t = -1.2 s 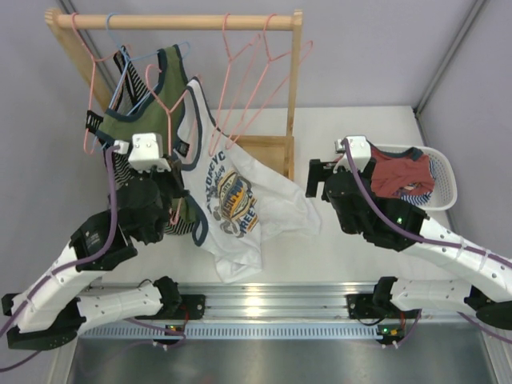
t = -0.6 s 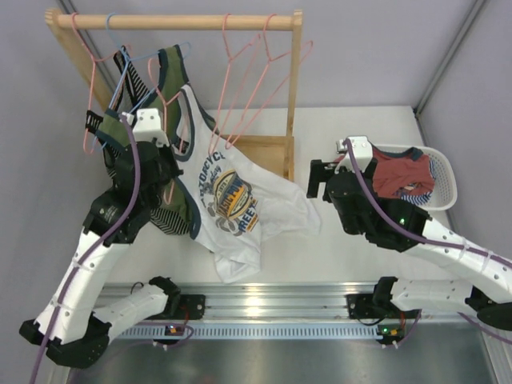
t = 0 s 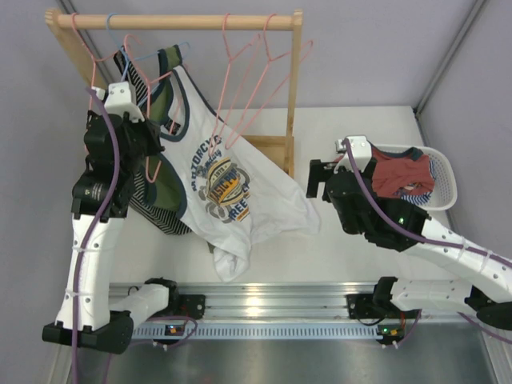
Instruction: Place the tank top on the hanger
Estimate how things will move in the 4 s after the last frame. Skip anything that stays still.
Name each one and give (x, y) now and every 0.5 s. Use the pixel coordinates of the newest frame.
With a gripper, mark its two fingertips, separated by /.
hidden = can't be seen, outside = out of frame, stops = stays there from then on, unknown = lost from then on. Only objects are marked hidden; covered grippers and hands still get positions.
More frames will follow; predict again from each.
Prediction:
white printed tank top: (228, 182) (222, 166) (222, 165) (223, 163) (224, 162) (222, 163) stops
pink hanger: (159, 107) (154, 89) (158, 84) (164, 82) (167, 82) (161, 86) stops
robot's left gripper: (155, 127)/(156, 127) (150, 112)/(151, 112) (155, 107)/(156, 107) (161, 101)/(162, 101) (162, 101)/(168, 100) (144, 103)/(162, 101) (185, 108)/(205, 110) (262, 166)/(279, 176) unknown
robot's right gripper: (312, 172)/(347, 170) (312, 171)/(347, 169) (311, 170)/(346, 168) (310, 170)/(345, 168) (310, 171)/(345, 168) (310, 173)/(345, 170) (317, 179)/(353, 177) (326, 188)/(361, 188) unknown

